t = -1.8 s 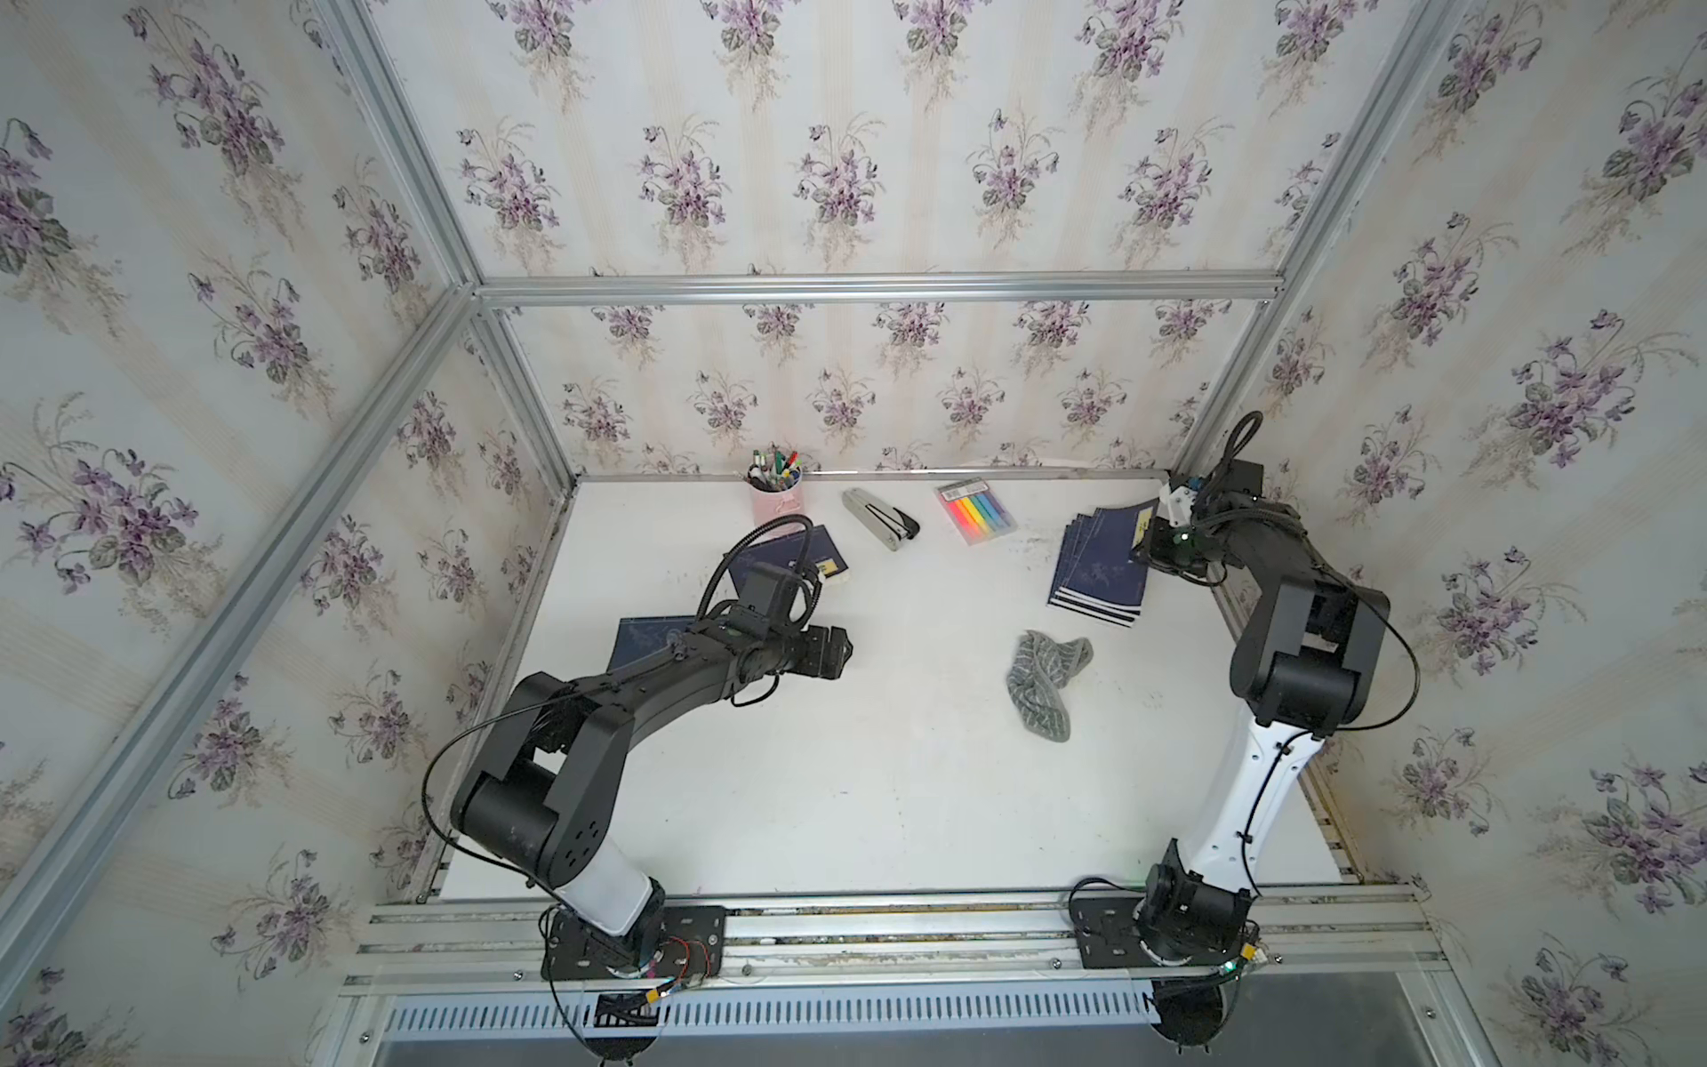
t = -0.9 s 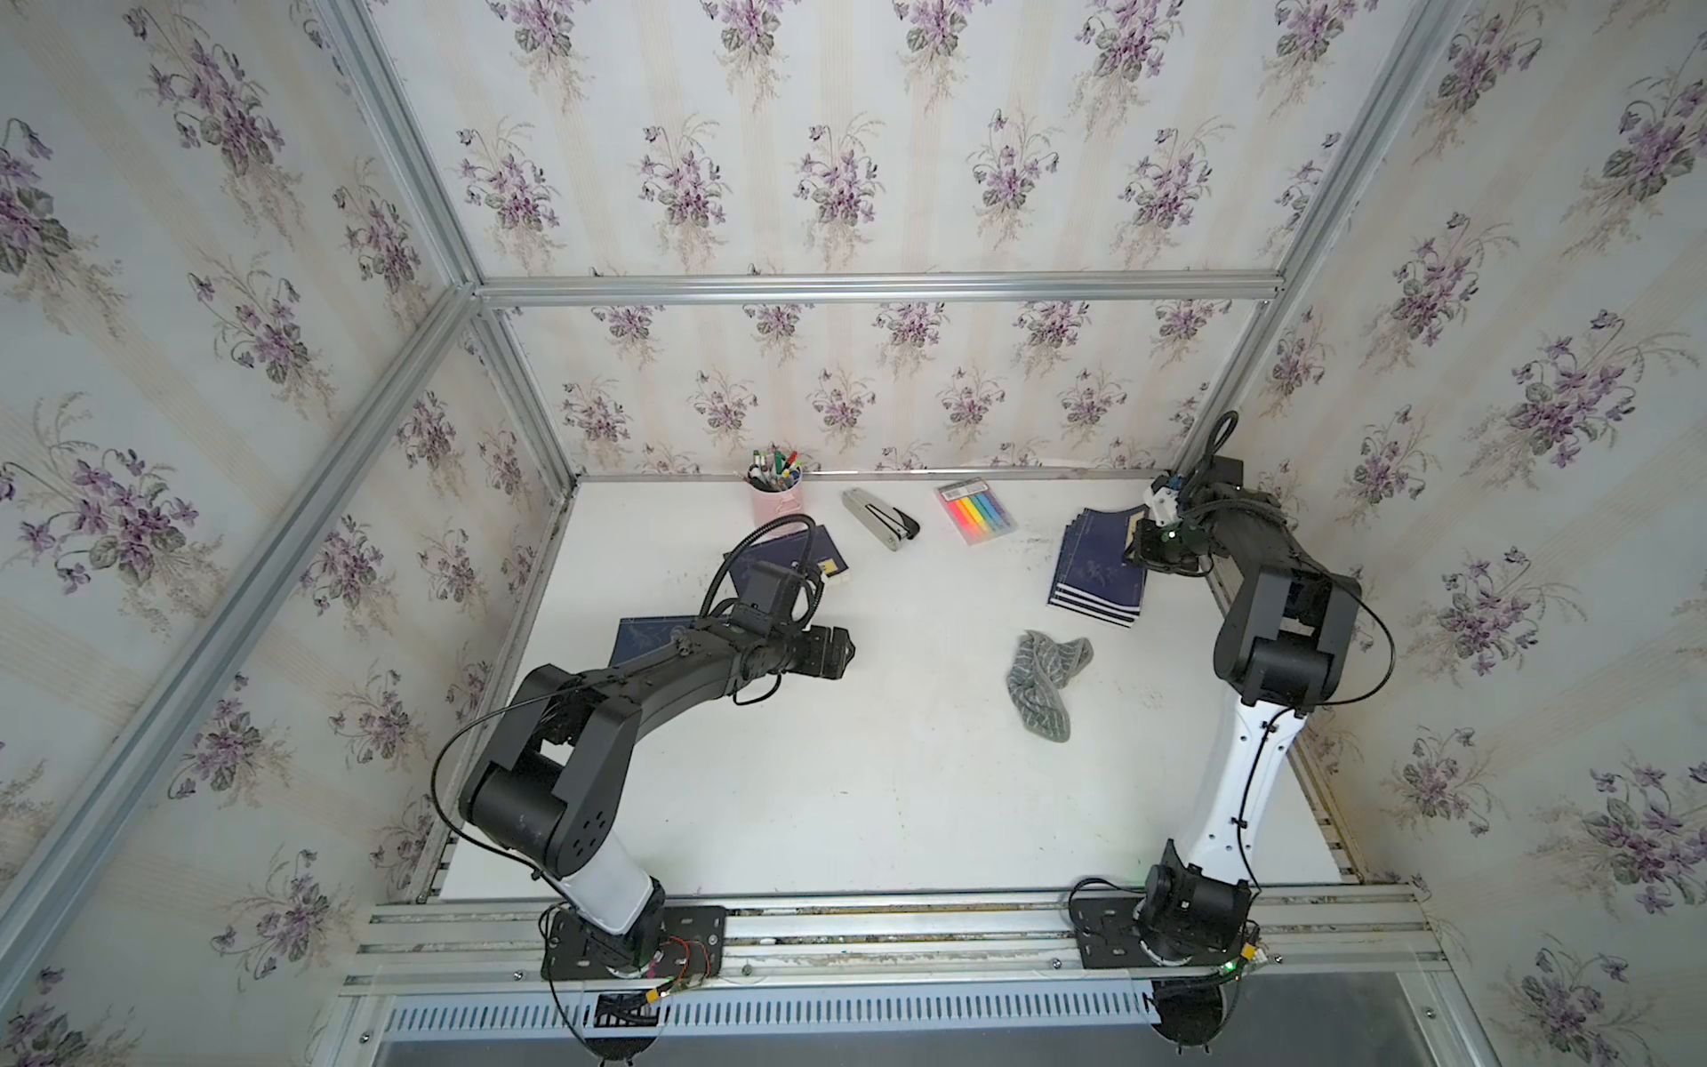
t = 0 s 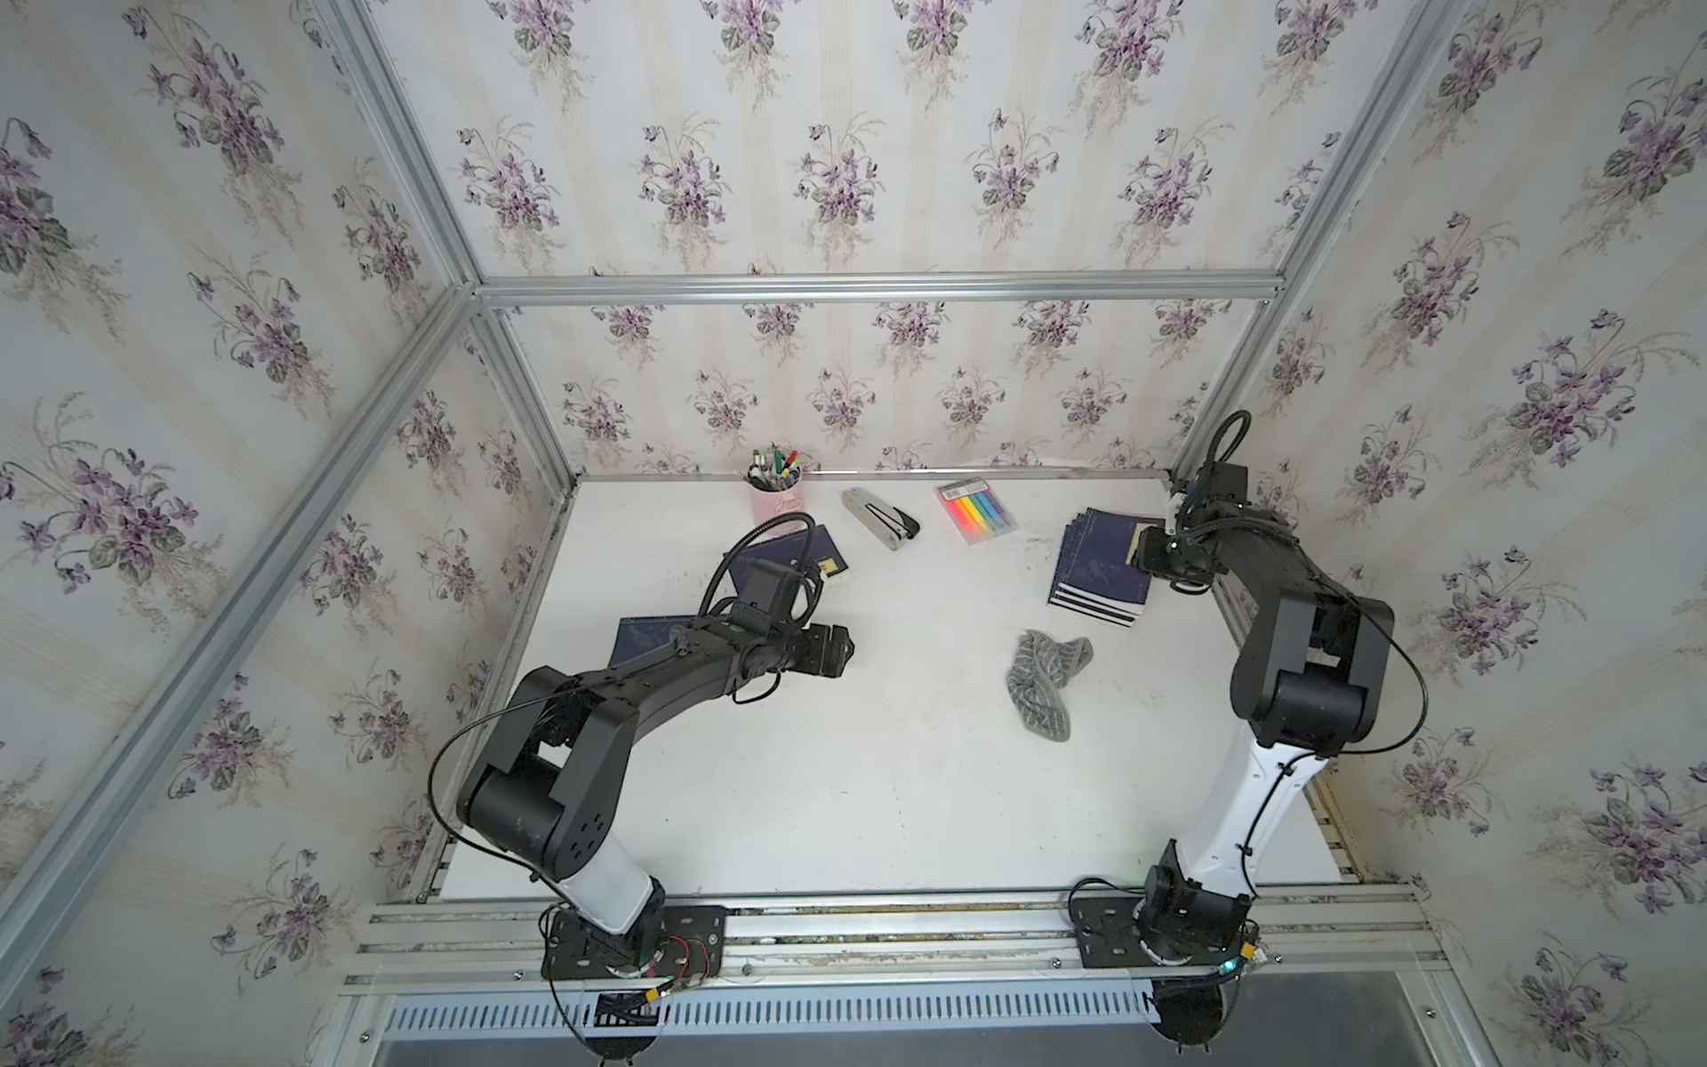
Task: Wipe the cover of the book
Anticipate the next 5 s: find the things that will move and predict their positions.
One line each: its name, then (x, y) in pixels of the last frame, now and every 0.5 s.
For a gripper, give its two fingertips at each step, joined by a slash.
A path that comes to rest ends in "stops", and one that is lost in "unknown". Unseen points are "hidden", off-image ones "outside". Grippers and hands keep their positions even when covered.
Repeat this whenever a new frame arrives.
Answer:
dark blue book with yellow label: (672, 648) (672, 648) (672, 648) (672, 648) (672, 648) (710, 650) (752, 652) (776, 660) (793, 672) (810, 683) (823, 688)
robot's left gripper: (805, 642)/(852, 649) (728, 601)/(782, 600) (608, 622)/(660, 602) (622, 645)/(671, 623) (608, 645)/(659, 624) (648, 656)/(697, 638) (723, 672)/(771, 662) (725, 635)/(775, 626) (718, 630)/(766, 624) (756, 690)/(800, 680) (808, 683)/(848, 675)
robot's right gripper: (1133, 562)/(1163, 569) (1065, 591)/(1100, 594) (932, 625)/(963, 618) (866, 644)/(892, 636) (854, 647)/(879, 639) (790, 623)/(812, 619) (790, 635)/(813, 630) (827, 652)/(853, 644) (823, 679)/(849, 676) (810, 654)/(836, 653) (889, 653)/(923, 646)

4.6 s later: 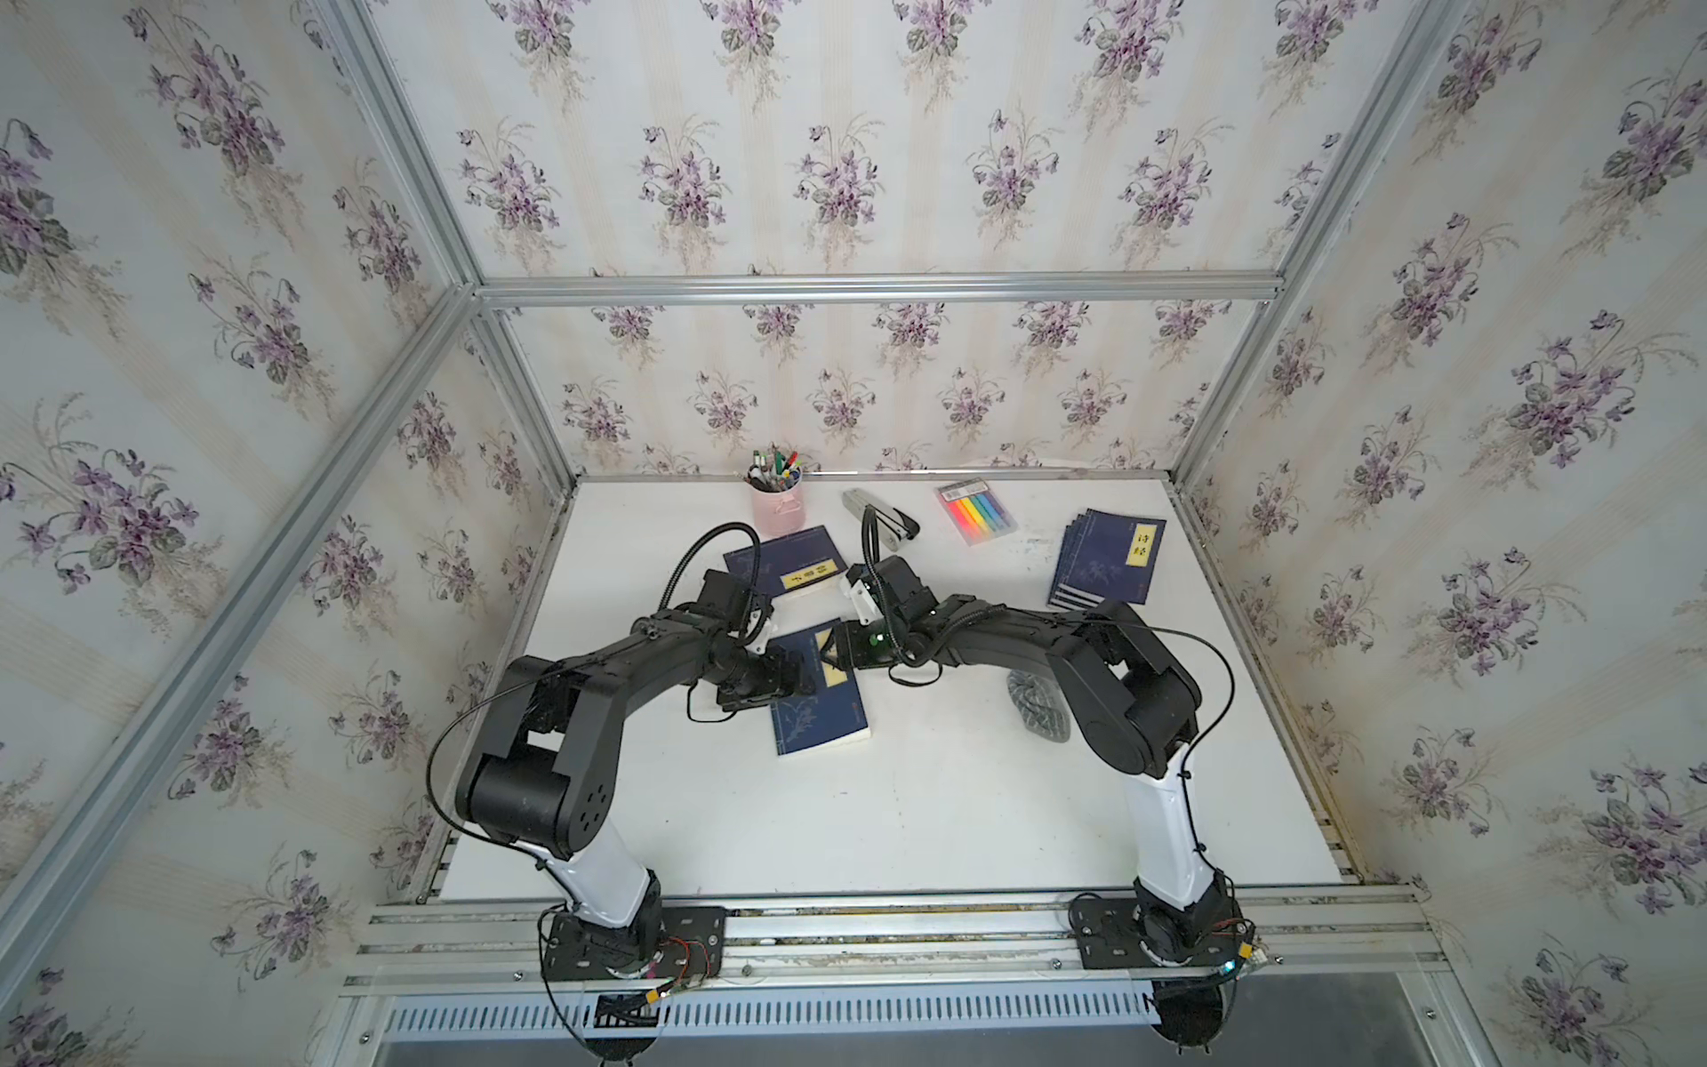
dark blue book with yellow label: (814, 686) (826, 689) (838, 692) (845, 694) (845, 694) (845, 694) (858, 696) (874, 698) stops
gray striped cloth: (1043, 680) (1045, 682) (1047, 684) (1043, 686) (1013, 694) (943, 717) (919, 716) (911, 711) (921, 707) stops
robot's left gripper: (771, 699)/(814, 690) (814, 677)/(854, 671) (811, 697)/(851, 694) (829, 690)/(868, 693) (876, 700)/(914, 706) (834, 660)/(874, 664) (796, 679)/(838, 683) (823, 694)/(857, 695) (837, 696)/(874, 698) (845, 639)/(880, 643) (847, 654)/(880, 659)
robot's right gripper: (820, 655)/(846, 653) (911, 653)/(951, 644) (1007, 667)/(1053, 668) (1039, 672)/(1049, 674) (1029, 659)/(1032, 659) (932, 700)/(934, 700) (864, 704)/(866, 704) (890, 704)/(892, 704) (903, 693)/(906, 693) (906, 682)/(937, 678) (908, 684)/(942, 675)

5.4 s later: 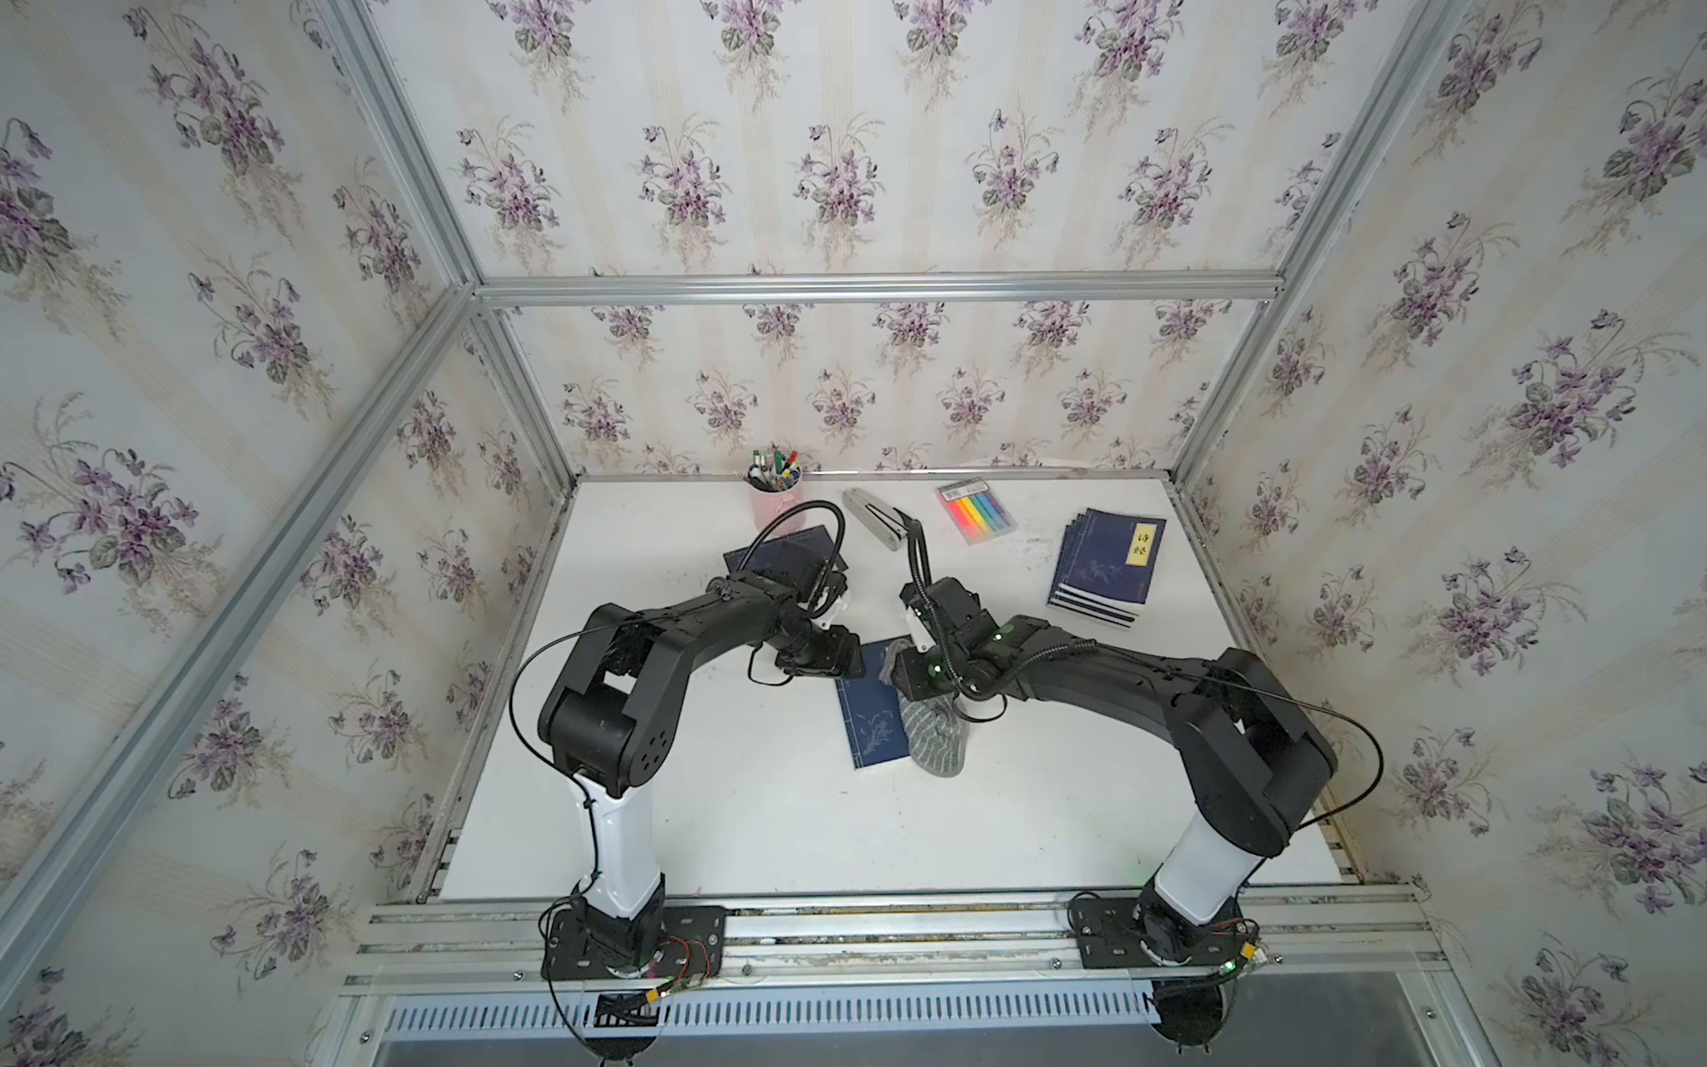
gray striped cloth: (928, 710) (924, 690) (920, 670) (906, 637) (899, 705) (899, 710) (899, 712) (893, 714) (879, 722) (862, 734) (862, 724)
robot's left gripper: (831, 670)/(863, 672) (839, 668)/(871, 669) (838, 668)/(869, 668) (839, 667)/(869, 668) (829, 664)/(861, 665) (829, 625)/(862, 628) (845, 643)/(877, 648) (854, 648)/(883, 653) (862, 651)/(889, 654) (867, 651)/(880, 653) (875, 653)/(875, 653)
robot's right gripper: (893, 678)/(914, 672) (898, 615)/(899, 615) (900, 613)/(901, 613) (906, 583)/(907, 583) (908, 653)/(909, 653) (909, 687)/(943, 679) (888, 704)/(934, 677) (888, 725)/(918, 704) (878, 738)/(880, 736) (900, 738)/(902, 738) (849, 741)/(850, 740)

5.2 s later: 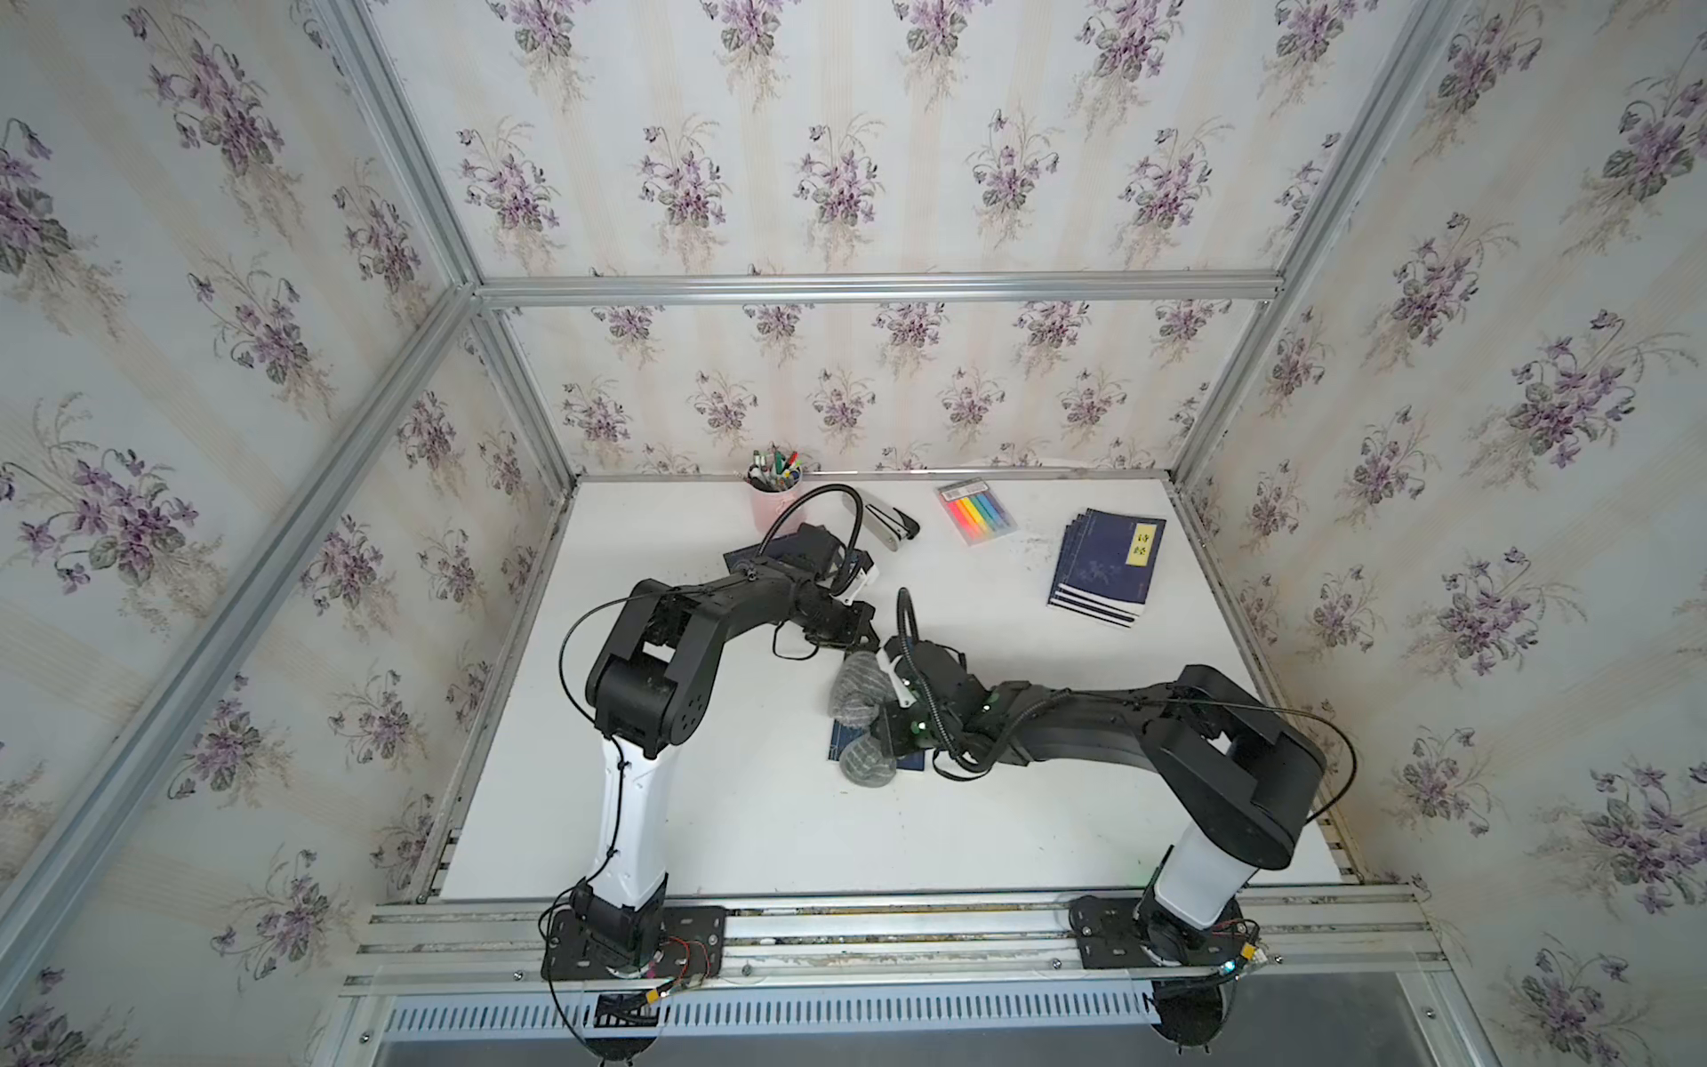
gray striped cloth: (864, 718) (859, 707) (858, 696) (861, 685) (865, 675) (871, 676) (878, 677) (868, 673) (872, 673) (910, 679) (983, 676)
robot's right gripper: (876, 731)/(878, 731) (875, 709)/(877, 709) (890, 695)/(892, 695) (873, 673)/(875, 673) (877, 674)/(879, 674) (875, 676)/(877, 676) (867, 676)/(869, 676) (877, 676)/(879, 676) (862, 669)/(864, 669) (920, 683)/(922, 683) (1000, 664)/(1002, 665)

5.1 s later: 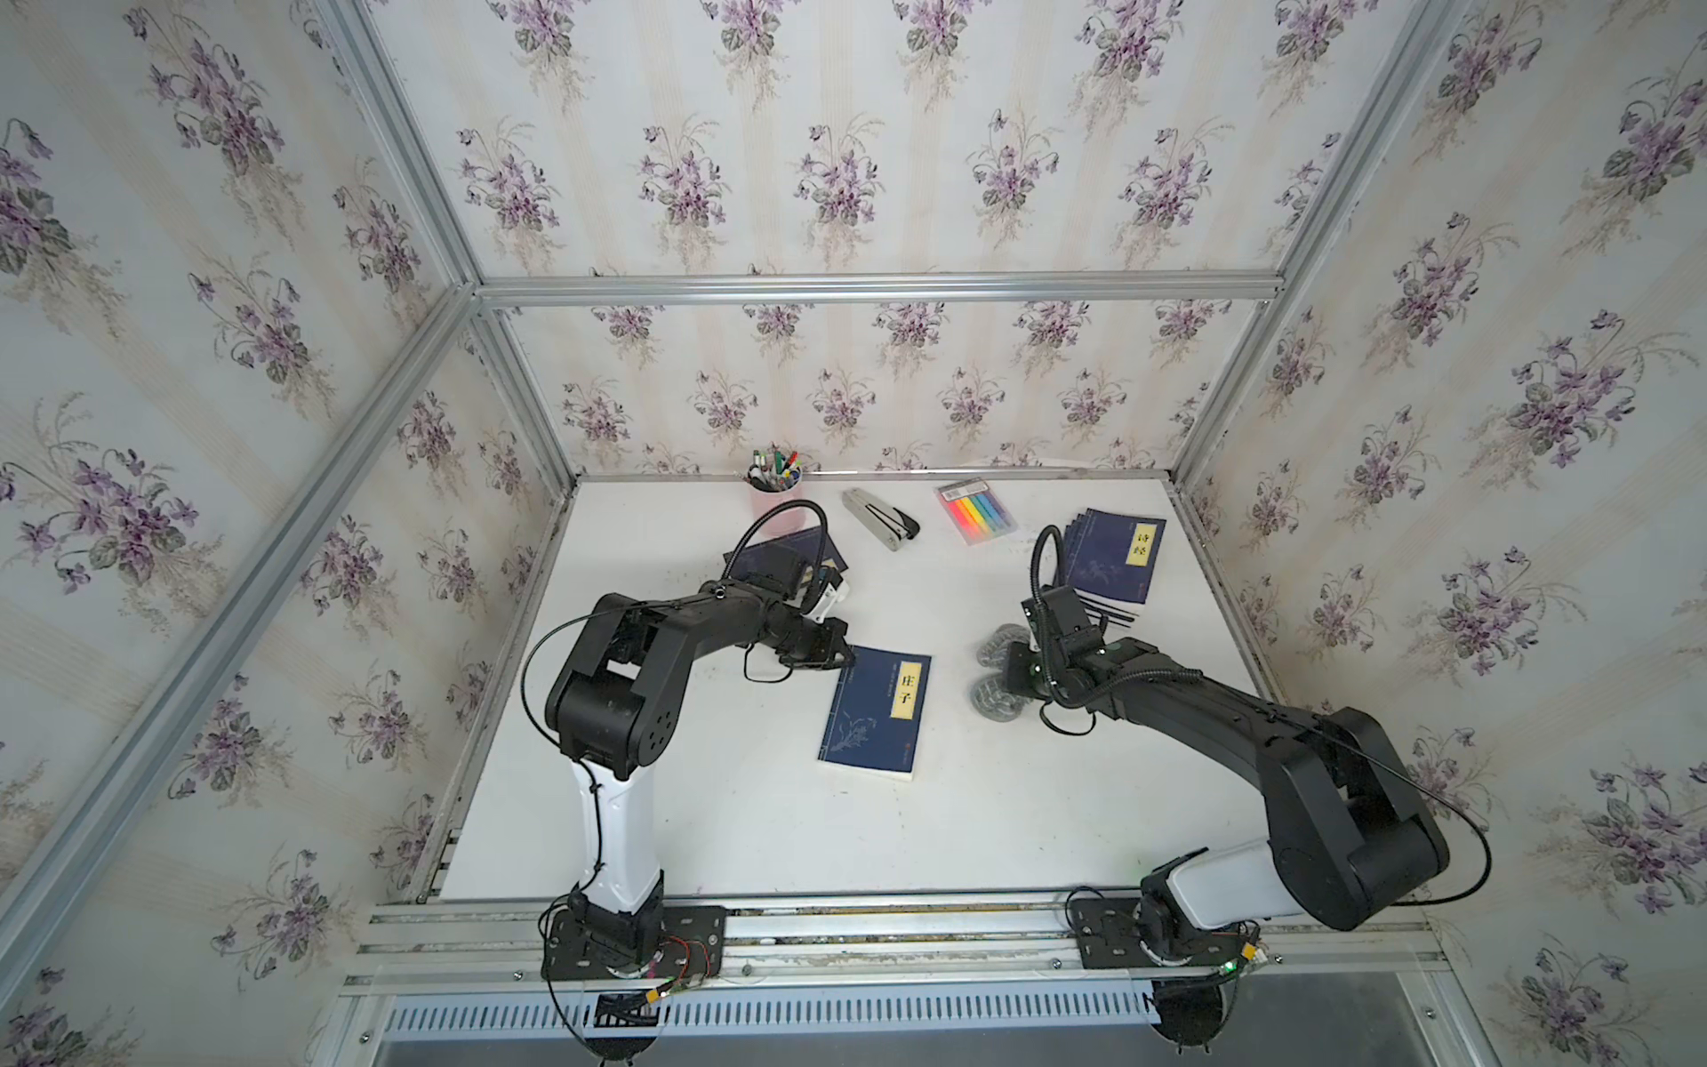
dark blue book with yellow label: (875, 710) (873, 712) (872, 712) (872, 714) (874, 713) (877, 714) (880, 713) (872, 695) (879, 671) (892, 646) (904, 621)
robot's left gripper: (853, 664)/(853, 664) (827, 671)/(851, 671) (809, 703)/(843, 703) (820, 708)/(854, 706) (831, 709)/(857, 703) (833, 721)/(851, 713) (836, 719)/(863, 704) (857, 683)/(872, 673) (870, 662)/(873, 661) (878, 633)/(880, 633) (894, 591)/(896, 590)
robot's right gripper: (1015, 670)/(1017, 671) (1013, 650)/(1048, 658) (912, 684)/(948, 683) (898, 710)/(921, 710) (904, 712)/(914, 713) (901, 703)/(911, 703) (904, 699)/(914, 700) (903, 701)/(913, 702) (888, 711)/(907, 713) (906, 688)/(941, 690) (896, 662)/(929, 661)

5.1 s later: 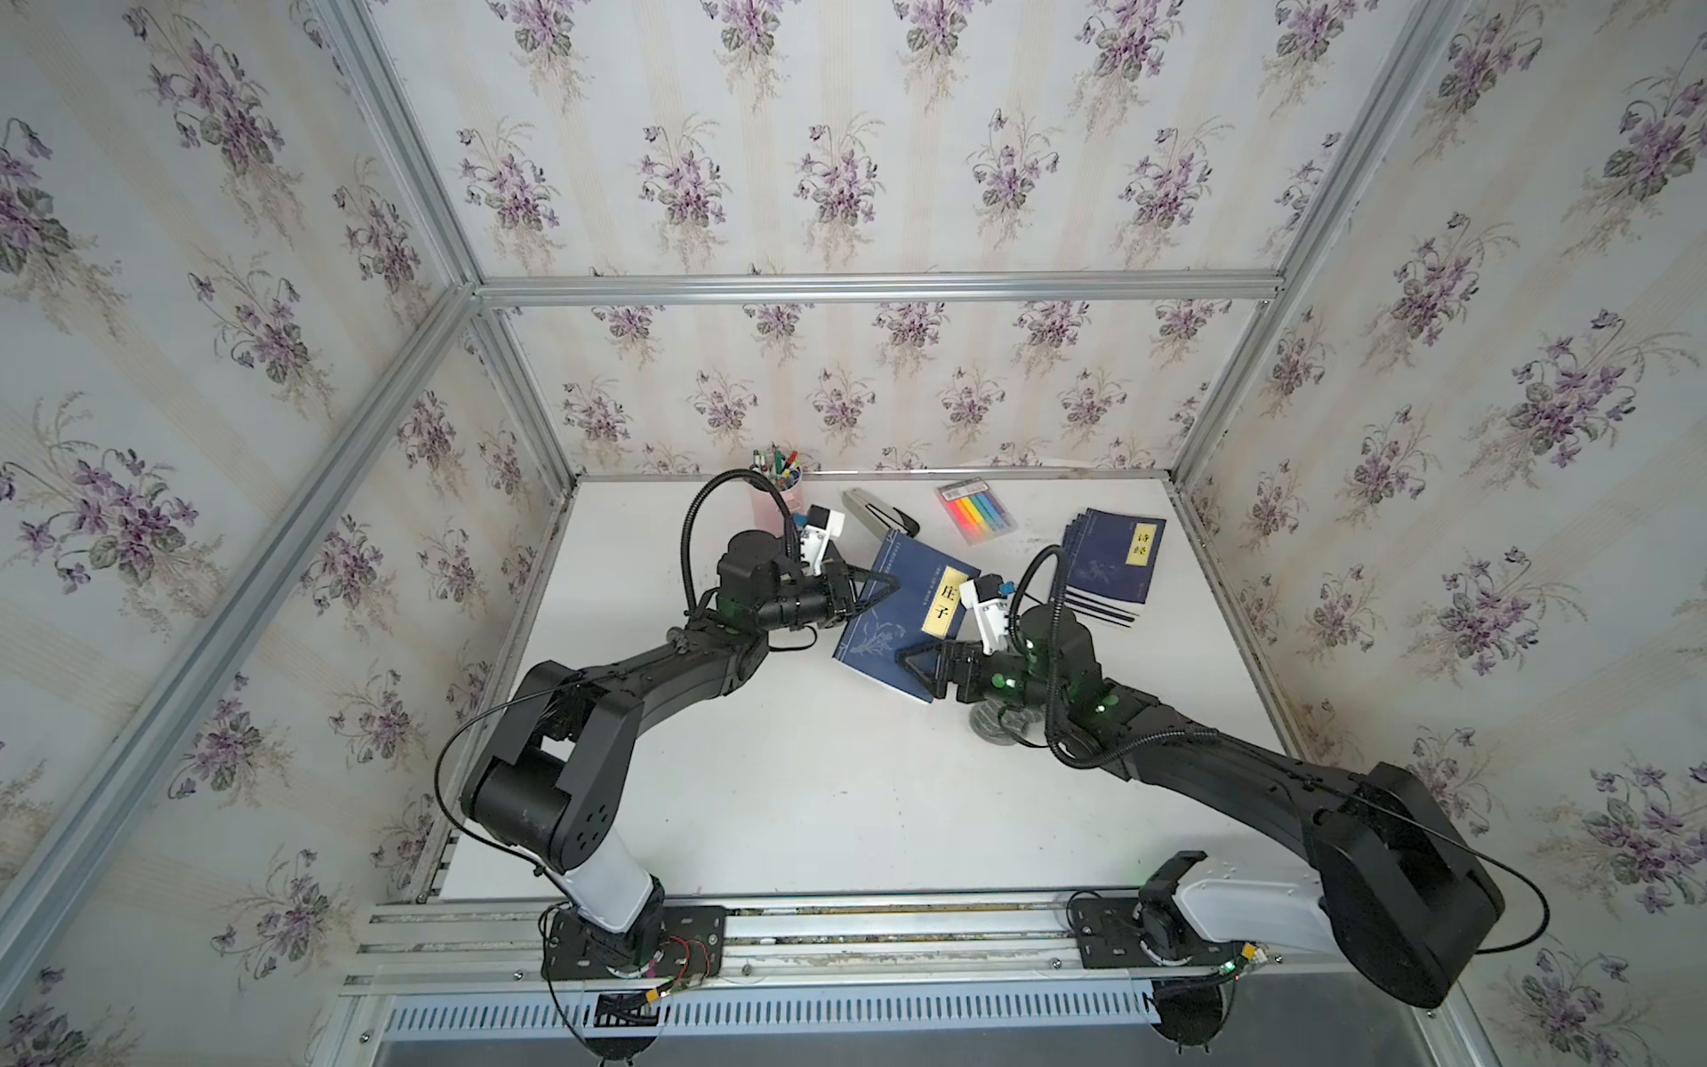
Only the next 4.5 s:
dark blue book with yellow label: (907, 616) (907, 605) (912, 593) (990, 530) (1056, 509) (1088, 520) (1120, 531) (1121, 542) stops
robot's left gripper: (897, 585)/(898, 584) (898, 571)/(899, 570) (897, 570)/(898, 569) (850, 571)/(880, 566) (791, 609)/(834, 609) (777, 612)/(819, 610) (776, 615)/(817, 611) (774, 606)/(815, 601) (755, 578)/(801, 575) (739, 538)/(785, 533)
robot's right gripper: (900, 656)/(931, 655) (906, 640)/(930, 638) (926, 623)/(927, 623) (1005, 546)/(1008, 547) (1102, 520)/(1105, 521) (1133, 555)/(1137, 557) (1137, 546)/(1140, 548) (1141, 572)/(1152, 579) (1159, 558)/(1190, 574) (1131, 560)/(1158, 578)

